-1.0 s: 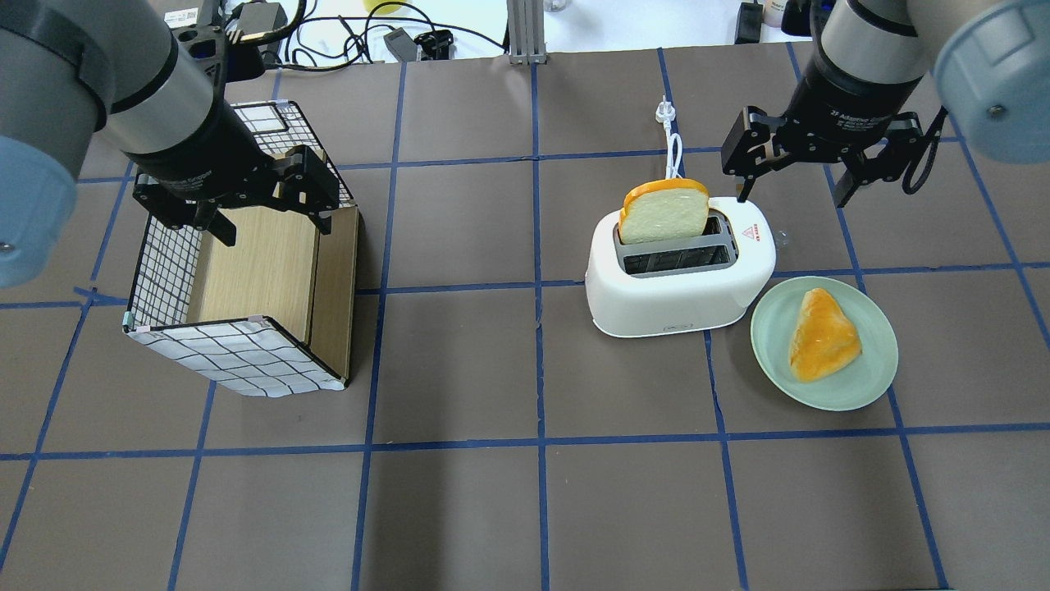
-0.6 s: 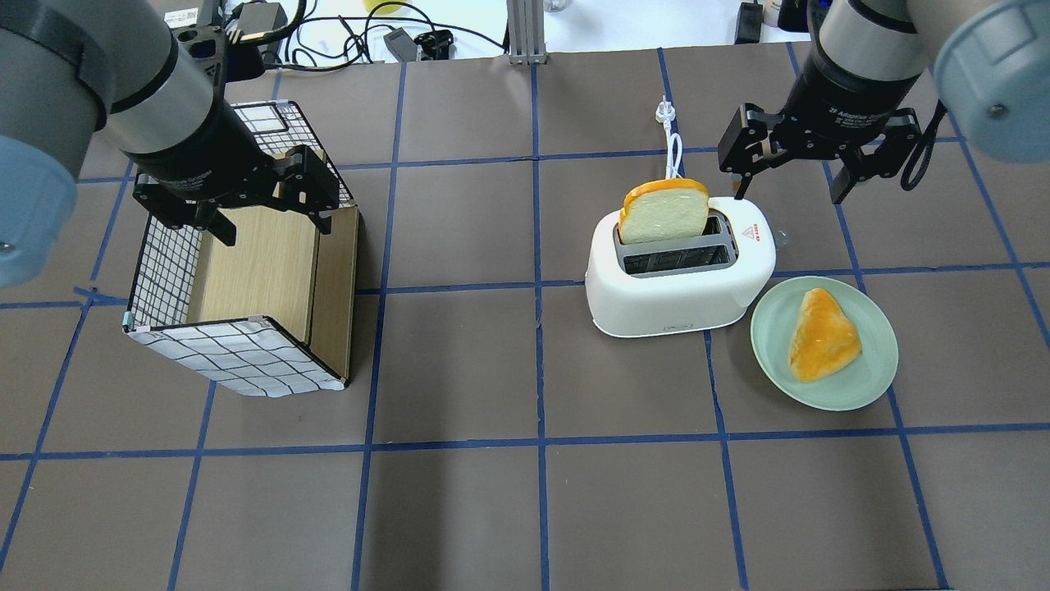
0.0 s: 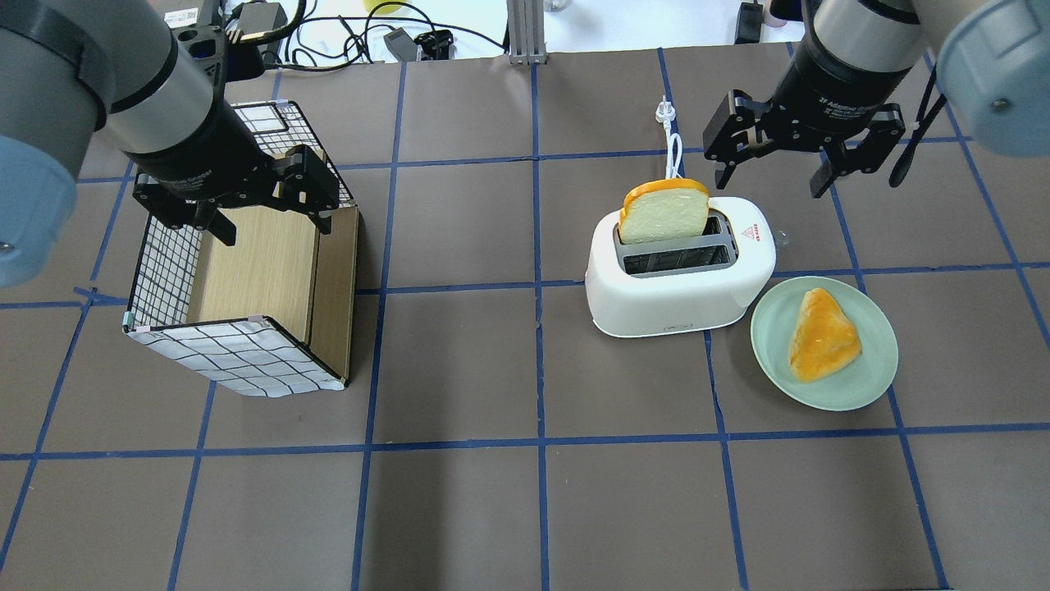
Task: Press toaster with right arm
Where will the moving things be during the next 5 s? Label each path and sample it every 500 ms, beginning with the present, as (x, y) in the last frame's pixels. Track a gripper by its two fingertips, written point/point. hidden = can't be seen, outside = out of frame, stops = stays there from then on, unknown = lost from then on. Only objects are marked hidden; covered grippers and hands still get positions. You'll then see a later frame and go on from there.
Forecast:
robot's right gripper: (725, 181)/(811, 190) (726, 182)/(812, 191) (735, 176)/(804, 182) (806, 171)/(809, 171) (830, 171)/(830, 171) (816, 198)/(816, 199) (817, 228)/(817, 228) (799, 240)/(799, 240) (787, 244)/(787, 245) stops

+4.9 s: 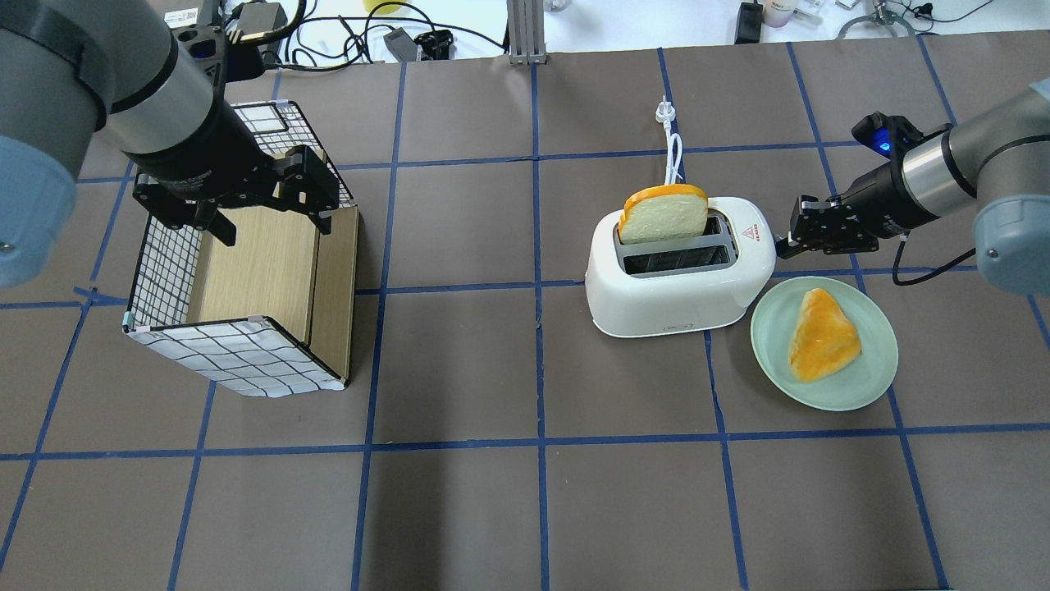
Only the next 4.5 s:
robot's right gripper: (782, 248)/(782, 248) (779, 250)/(779, 250) (777, 252)/(777, 252) (783, 251)/(784, 251) (822, 233)/(851, 242) (873, 207)/(947, 226) (896, 190)/(977, 211) (907, 193)/(996, 211) (901, 193)/(993, 210) (833, 198)/(924, 214)

